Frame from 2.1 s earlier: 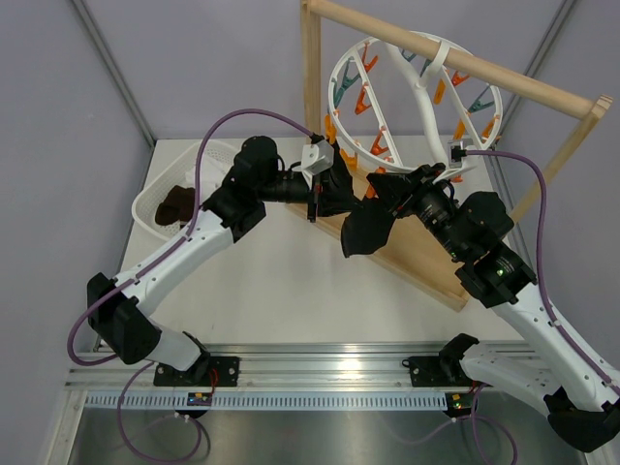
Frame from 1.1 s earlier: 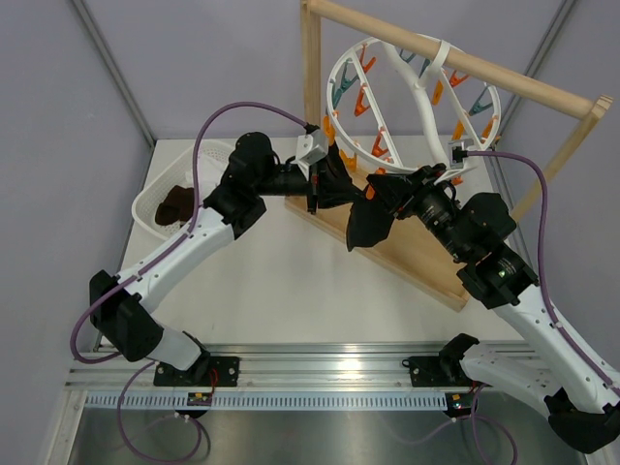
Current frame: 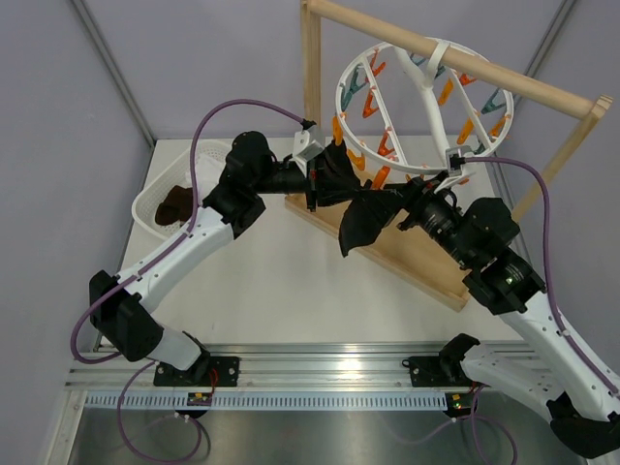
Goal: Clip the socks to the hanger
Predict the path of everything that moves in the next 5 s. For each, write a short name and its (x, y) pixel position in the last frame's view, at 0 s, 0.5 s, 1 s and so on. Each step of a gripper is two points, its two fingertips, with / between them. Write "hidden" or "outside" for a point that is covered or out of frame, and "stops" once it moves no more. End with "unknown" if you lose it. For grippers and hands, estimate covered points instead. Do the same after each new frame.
white round clip hanger: (424, 107) (435, 108) (435, 101) (435, 92) (446, 90) (440, 98) (440, 101) (441, 101) (441, 101) (440, 99) (440, 95)
black sock: (366, 218) (387, 204) (379, 194) (366, 176) (363, 132) (355, 143) (356, 165) (359, 173) (357, 172) (357, 170) (357, 164)
black sock: (339, 171) (344, 171) (344, 160) (347, 142) (362, 116) (358, 125) (361, 132) (363, 135) (362, 135) (363, 132) (364, 127)
robot's left gripper: (364, 190)/(365, 192) (323, 170)/(346, 193) (223, 196)/(262, 201) (211, 211)/(250, 215) (206, 209)/(246, 213) (203, 209)/(243, 212) (200, 210)/(240, 213) (196, 210)/(236, 211) stops
robot's right gripper: (362, 191)/(386, 185) (374, 206)/(401, 201) (418, 192)/(453, 194) (363, 175)/(393, 174) (327, 163)/(355, 160) (309, 183)/(337, 171) (360, 215)/(393, 199) (399, 202)/(436, 190) (379, 190)/(413, 177) (387, 180)/(413, 171) (385, 178)/(406, 170)

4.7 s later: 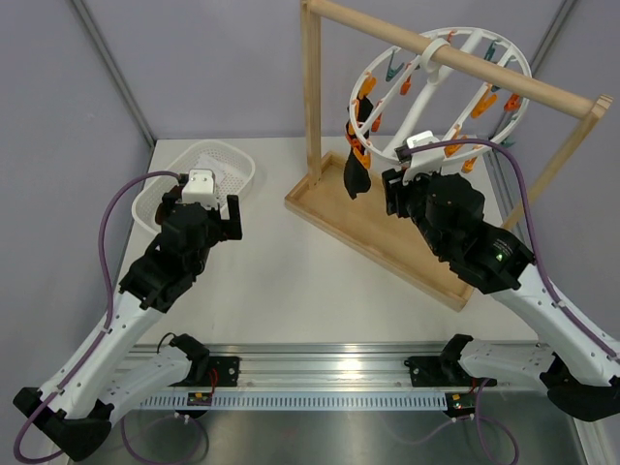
black sock: (360, 129) (368, 126) (366, 128) (355, 127) (355, 136) (361, 135) (372, 138) (356, 133) stops
robot's left gripper: (194, 210)/(235, 211) (194, 210)/(234, 211) (194, 210)/(235, 211) (202, 207)/(242, 211) (203, 207)/(243, 211) (203, 207)/(243, 211) (203, 207)/(243, 211) (232, 203)/(267, 211) (341, 191)/(368, 217) (381, 167)/(400, 193) (395, 182)/(398, 186)
robot's right gripper: (386, 179)/(409, 171) (383, 178)/(406, 170) (393, 173)/(404, 169) (397, 175)/(407, 174) (394, 174)/(417, 171) (393, 172)/(416, 168) (397, 169)/(414, 167) (394, 169)/(408, 170) stops

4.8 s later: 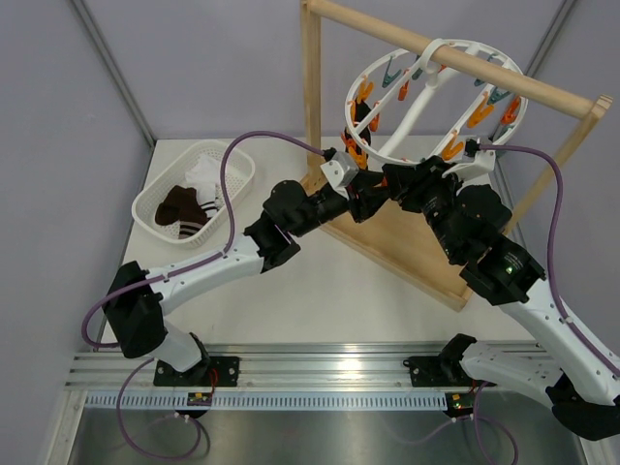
black sock: (360, 133) (356, 132) (351, 132) (348, 131) (353, 128) (347, 127) (351, 126) (350, 129) (367, 134) (365, 132) (360, 130)
robot's left gripper: (390, 176)/(398, 187) (395, 184)/(398, 188) (391, 181)/(393, 185) (390, 181)/(392, 185) (389, 181)/(392, 185) (388, 181)/(391, 185) (388, 178)/(391, 182) (388, 179)/(391, 183) (348, 172)/(376, 202) (237, 180)/(272, 178) (184, 198)/(212, 188)
robot's right gripper: (387, 165)/(398, 169) (390, 169)/(406, 173) (391, 165)/(412, 169) (380, 170)/(400, 171) (381, 169)/(398, 169) (380, 168)/(398, 168) (378, 164)/(397, 165) (388, 163)/(393, 164) (395, 165)/(397, 165) (393, 165)/(394, 165) (390, 166)/(391, 166)

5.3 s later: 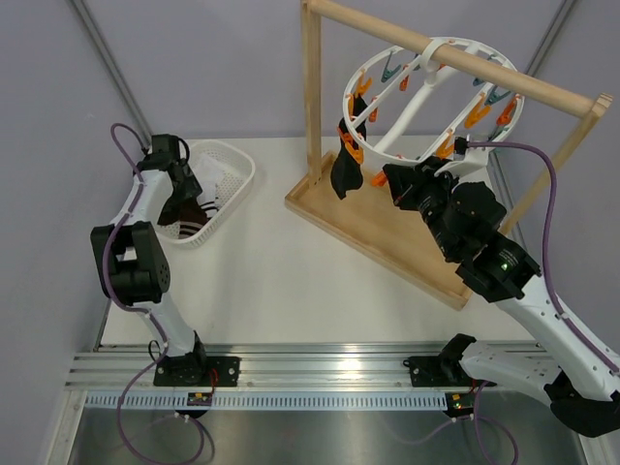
brown sock with striped cuff: (184, 211) (188, 214) (195, 206) (207, 181) (243, 242) (249, 276) (248, 283) (248, 283) (248, 283) (252, 282) (262, 273)
robot's left gripper: (171, 207)/(193, 197) (175, 218)/(189, 210) (184, 211)/(185, 211) (203, 156)/(204, 156) (245, 231)/(247, 231) (262, 254)/(272, 255) (254, 255)/(280, 253) (228, 305)/(244, 293) (229, 309)/(242, 297) (233, 306)/(242, 301) (256, 281)/(257, 281)
robot's right gripper: (391, 166)/(392, 166) (393, 166)/(394, 166) (394, 166)/(395, 166) (394, 166)/(395, 166) (396, 166)/(397, 166) (396, 166)/(398, 166) (399, 167)/(400, 167) (400, 168)/(401, 168) (403, 168)/(404, 168) stops

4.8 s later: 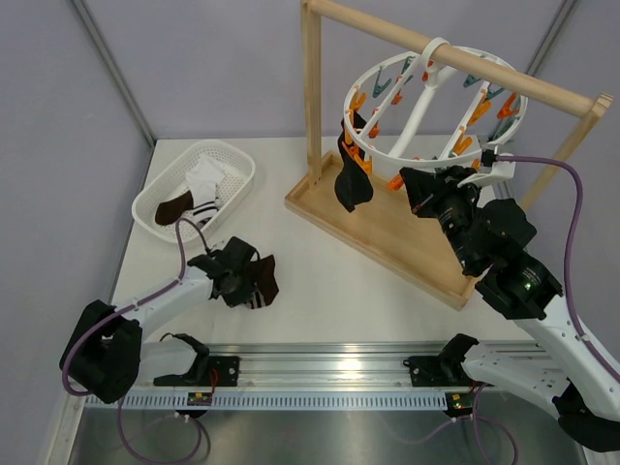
black sock: (353, 180) (352, 172) (350, 171) (347, 172) (344, 176) stops
black sock: (353, 139) (358, 136) (365, 145) (365, 147) (362, 150) stops
brown sock with striped cuff: (259, 281) (271, 256) (360, 228) (354, 240) (364, 225) (360, 212) (365, 213) stops
robot's left gripper: (248, 299)/(248, 299) (285, 240)/(285, 240) (337, 213)/(338, 213) (355, 211)/(355, 212) (361, 192)/(361, 192) (365, 175)/(365, 175) (367, 174)/(367, 174) (367, 171)/(367, 171) (365, 177)/(365, 177) (365, 172)/(365, 173) (367, 171)/(367, 172)
robot's right gripper: (408, 169)/(410, 169) (398, 167)/(399, 167) (384, 161)/(385, 161) stops

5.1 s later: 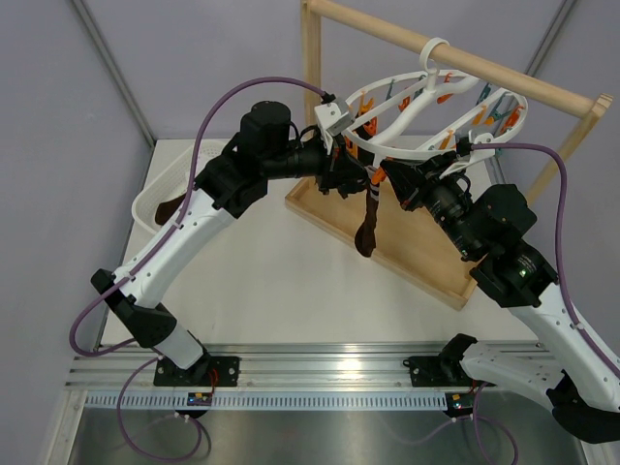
white round clip hanger: (434, 114) (434, 114) (432, 112) (434, 111) (435, 110) (435, 106) stops
black sock: (343, 173) (344, 176) (344, 174) (348, 171) (350, 169) (348, 162) (349, 148) (349, 153) (350, 160) stops
black sock: (362, 151) (358, 150) (357, 149) (363, 145) (365, 142) (368, 131) (379, 111) (372, 115) (382, 127) (380, 123) (382, 121)
brown sock with striped cuff: (367, 216) (367, 212) (369, 214) (374, 208) (376, 208) (368, 207) (359, 183) (366, 204) (358, 209) (361, 203) (363, 195)
robot's left gripper: (368, 172)/(368, 172) (370, 172)/(370, 172) (373, 175)/(373, 175) (349, 172)/(368, 198) (253, 192)/(283, 194) (226, 214)/(257, 212) (224, 211)/(255, 209) stops
robot's right gripper: (387, 160)/(389, 160) (386, 161)/(390, 160) (373, 171)/(393, 163) (374, 185)/(401, 175) (411, 180)/(444, 178) (371, 170)/(399, 168) (326, 158)/(351, 153) (336, 171)/(362, 163) (428, 180)/(460, 174) (401, 188)/(433, 175) (409, 181)/(443, 169)

